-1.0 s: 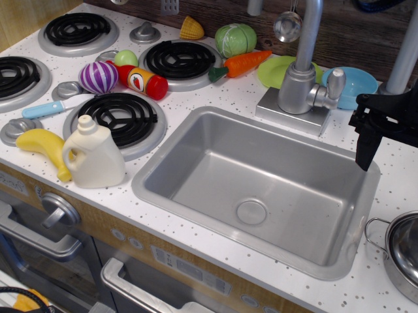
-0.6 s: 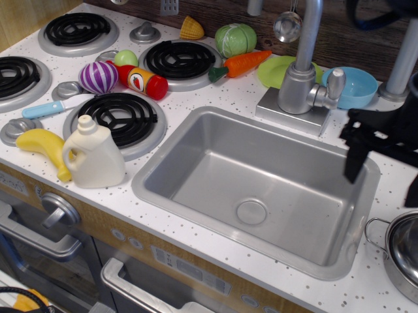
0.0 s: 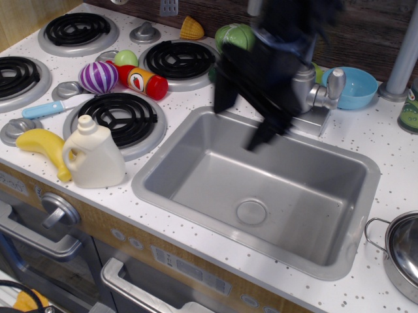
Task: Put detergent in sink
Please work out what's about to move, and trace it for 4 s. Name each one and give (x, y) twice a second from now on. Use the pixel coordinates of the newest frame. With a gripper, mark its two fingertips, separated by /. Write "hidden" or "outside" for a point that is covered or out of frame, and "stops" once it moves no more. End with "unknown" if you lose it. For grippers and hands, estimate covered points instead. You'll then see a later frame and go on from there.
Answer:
cream detergent jug: (94, 155) (94, 155) (94, 155) (94, 155) (98, 156) (138, 152) (165, 165) (191, 178) (217, 192)
black robot gripper: (219, 112)/(251, 149) (145, 75)/(162, 108) (111, 91)/(114, 125) (91, 113)/(88, 148) (96, 142)/(95, 160) (142, 134)/(147, 150) (168, 150)/(174, 166) (194, 166)/(201, 182) (221, 182)/(229, 198)

